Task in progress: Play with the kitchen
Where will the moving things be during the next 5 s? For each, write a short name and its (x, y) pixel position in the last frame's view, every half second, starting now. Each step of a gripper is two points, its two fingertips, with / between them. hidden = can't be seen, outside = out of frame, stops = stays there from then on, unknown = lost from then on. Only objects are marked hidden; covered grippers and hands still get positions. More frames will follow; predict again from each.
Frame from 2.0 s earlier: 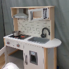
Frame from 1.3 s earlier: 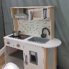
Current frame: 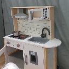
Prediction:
white oven door with window: (1, 60) (1, 60) (1, 60) (2, 60) (5, 61) (8, 61) (10, 61) (11, 60) (12, 60) (14, 60) (15, 59)
gripper: outside outside outside outside (4, 56)/(5, 62) (7, 56)/(8, 61) (11, 55)/(11, 61) (13, 55)/(13, 61) (14, 55)/(14, 61) (15, 53)/(15, 59) (17, 53)/(17, 58)

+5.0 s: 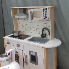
gripper: (17, 53)/(17, 58) (16, 52)/(16, 58) (12, 52)/(13, 59) (9, 51)/(10, 57) (7, 50)/(8, 56) (5, 48)/(7, 54) (3, 46)/(5, 52) (0, 46)/(4, 52) outside/(1, 52) outside/(2, 51) (3, 46)/(7, 51)

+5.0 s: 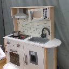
gripper: (3, 46)/(7, 51) (5, 45)/(9, 50) (6, 45)/(10, 49) (8, 45)/(13, 50) (10, 45)/(14, 50) (12, 44)/(17, 49) (14, 45)/(19, 49) (16, 45)/(20, 49) (16, 44)/(20, 48) (17, 43)/(20, 48) (18, 45)/(18, 45)

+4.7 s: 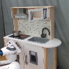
gripper: (17, 43)/(20, 48) (18, 45)/(18, 45) (18, 45)/(18, 45) (18, 45)/(18, 45) (18, 45)/(18, 45) (18, 45)/(18, 45) (18, 45)/(18, 45) (18, 45)/(18, 45) (18, 45)/(18, 45) (17, 45)/(19, 45) (16, 45)/(21, 46)

